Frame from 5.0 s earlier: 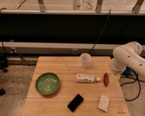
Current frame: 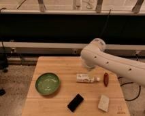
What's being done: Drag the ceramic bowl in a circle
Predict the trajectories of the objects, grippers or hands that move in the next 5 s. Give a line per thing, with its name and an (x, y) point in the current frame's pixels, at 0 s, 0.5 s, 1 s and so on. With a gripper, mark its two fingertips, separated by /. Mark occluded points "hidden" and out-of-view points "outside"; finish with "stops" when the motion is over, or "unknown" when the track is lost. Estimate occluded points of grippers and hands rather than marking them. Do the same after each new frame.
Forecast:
robot's right gripper: (89, 78)/(83, 63) (87, 78)/(80, 62) (84, 77)/(77, 62) (80, 77)/(73, 62) (78, 77)/(71, 62) (76, 77)/(68, 62) (74, 77)/(66, 62) (72, 77)/(63, 62) (69, 77)/(60, 63) (67, 77)/(57, 64) (65, 78)/(55, 66)

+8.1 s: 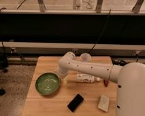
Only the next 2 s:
robot's right gripper: (64, 84)/(53, 74) (64, 85)/(54, 74) (64, 84)/(53, 74) (63, 83)/(51, 76) (63, 84)/(52, 79)

